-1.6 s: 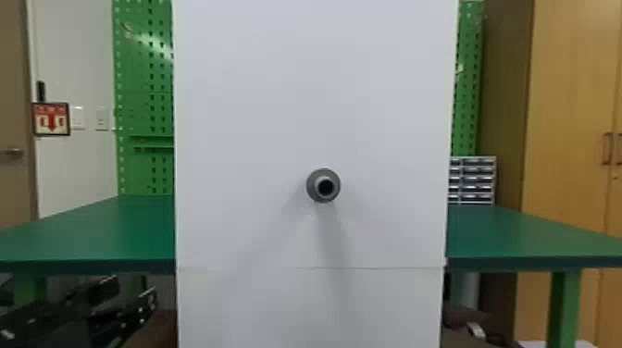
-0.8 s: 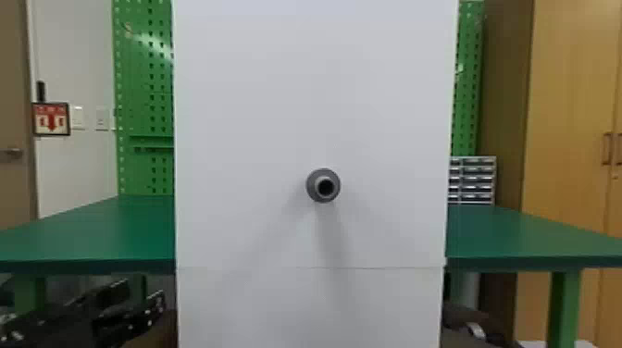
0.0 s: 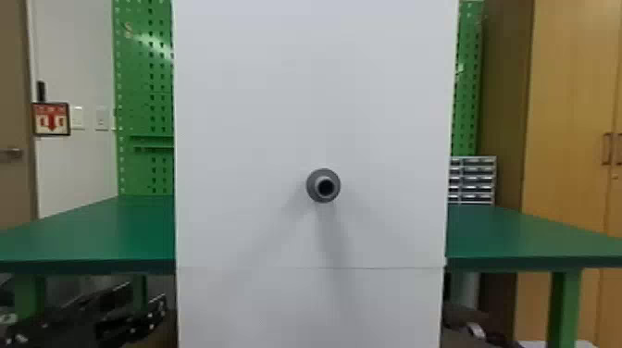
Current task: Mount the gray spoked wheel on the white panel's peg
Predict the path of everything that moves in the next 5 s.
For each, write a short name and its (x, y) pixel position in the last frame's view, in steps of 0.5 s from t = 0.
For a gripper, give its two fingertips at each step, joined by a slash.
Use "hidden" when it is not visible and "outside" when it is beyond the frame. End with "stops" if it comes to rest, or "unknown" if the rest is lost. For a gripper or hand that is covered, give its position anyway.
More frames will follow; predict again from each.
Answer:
gray spoked wheel: hidden hidden (315, 346) (309, 346) (305, 311) (306, 261) (304, 225) (302, 210) (312, 202) (323, 193) (329, 188)
robot's left gripper: (138, 282)/(170, 292) (138, 283)/(170, 293) (139, 283)/(171, 293) (140, 282)/(172, 293) (146, 283)/(178, 294) (147, 283)/(179, 294) (154, 281)/(186, 293) (158, 281)/(189, 293) stops
robot's right gripper: outside outside outside outside (388, 288)/(395, 288) (391, 247)/(398, 247) (388, 218)/(396, 219) (388, 205)/(395, 205) (403, 193)/(411, 194) (407, 191)/(413, 191) (408, 190)/(415, 191)

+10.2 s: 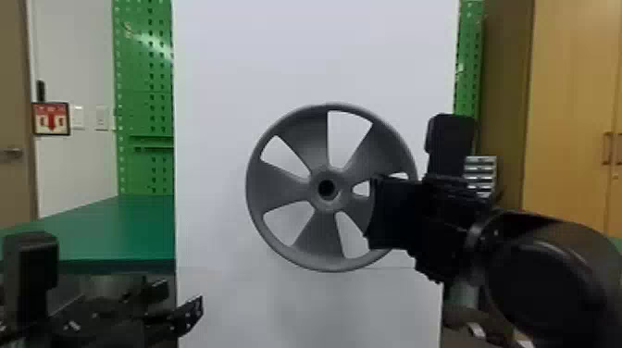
robot's right gripper: (405, 189)/(411, 190) (406, 190)/(412, 191) (403, 189)/(409, 190) (403, 189)/(410, 190) (405, 189)/(411, 190) (403, 190)/(409, 190) (402, 188)/(408, 189) (402, 186)/(408, 187) (397, 187)/(403, 187) (397, 188)/(402, 188) (393, 184)/(399, 185)

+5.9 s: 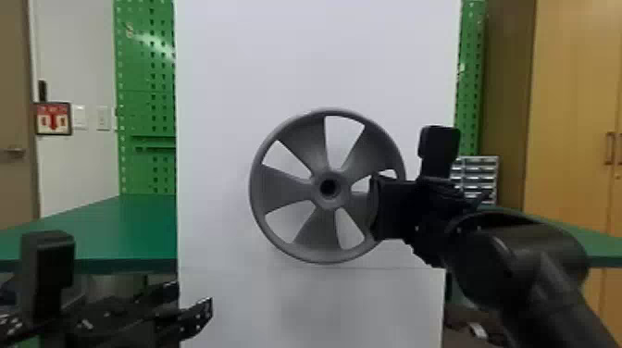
robot's right gripper: (395, 183)/(401, 183) (398, 182)/(404, 183) (407, 181)/(413, 182) (410, 183)/(416, 184) (403, 180)/(424, 185) (397, 179)/(432, 188) (387, 178)/(434, 189) (383, 176)/(432, 186) (379, 175)/(429, 186) (369, 169)/(421, 181) (355, 181)/(410, 192)

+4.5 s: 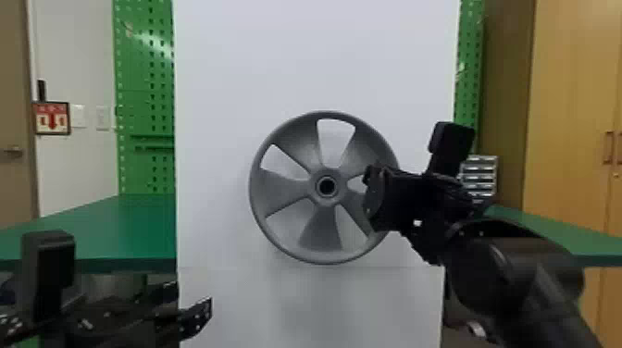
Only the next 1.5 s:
robot's left gripper: (184, 280)/(214, 295) (181, 281)/(211, 294) (175, 278)/(205, 292) (170, 277)/(200, 290)
robot's right gripper: (369, 169)/(421, 181) (355, 181)/(410, 192) (340, 219)/(398, 228) (338, 274)/(399, 279)

